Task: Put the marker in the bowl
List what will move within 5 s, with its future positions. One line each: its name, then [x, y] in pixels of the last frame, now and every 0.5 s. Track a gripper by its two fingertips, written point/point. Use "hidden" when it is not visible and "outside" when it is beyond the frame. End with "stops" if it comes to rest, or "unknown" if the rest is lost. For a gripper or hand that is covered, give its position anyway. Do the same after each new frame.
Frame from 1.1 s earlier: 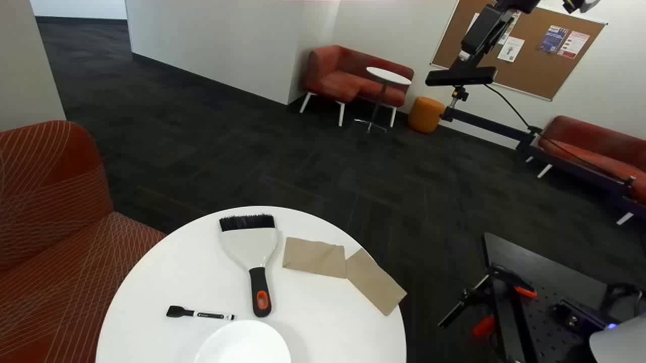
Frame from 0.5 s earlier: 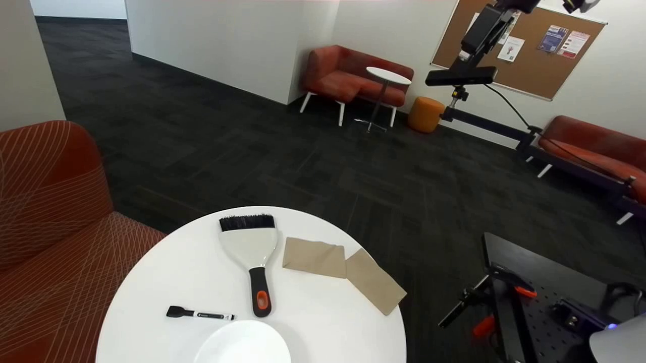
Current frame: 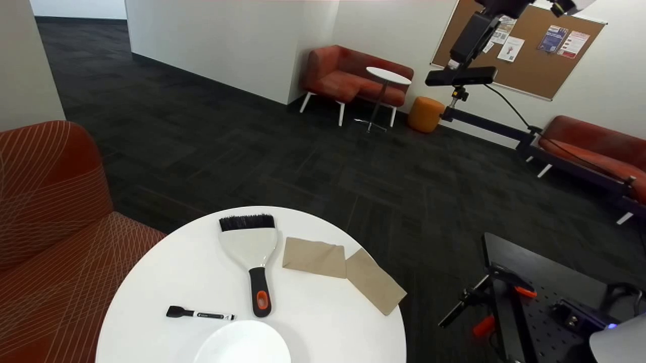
gripper: [453, 75]/[443, 81] [406, 95]/[401, 112] [379, 110]/[379, 133] [380, 110]/[379, 134] [362, 129]/[363, 159] [317, 160]/[317, 196] [264, 195]/[257, 237] [236, 231]/[226, 277] [219, 252]/[206, 299] [219, 252]/[205, 299] [211, 271]/[196, 317]

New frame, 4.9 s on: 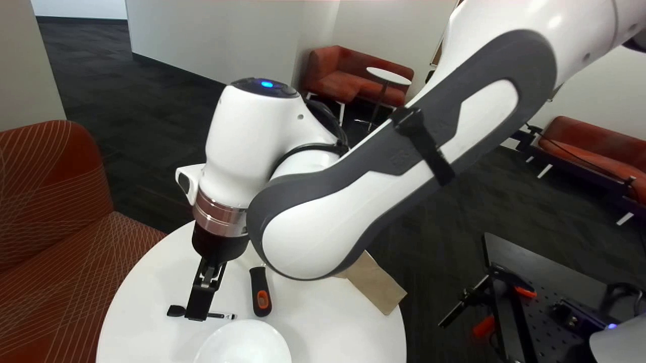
black and white marker: [201, 314] [201, 314] [201, 314] [201, 314] [199, 311] [196, 308] [188, 295] [192, 293] [225, 323] [263, 347] [275, 348]
gripper: [212, 269]/[197, 315] [205, 278]/[189, 323] [204, 278]/[188, 321] [200, 285]/[184, 328] [192, 300]/[185, 321] [192, 305]/[190, 310] [174, 289]/[172, 294] [172, 278]/[169, 284] [212, 318]/[210, 324] [253, 346]/[252, 354] [262, 341]/[261, 348]

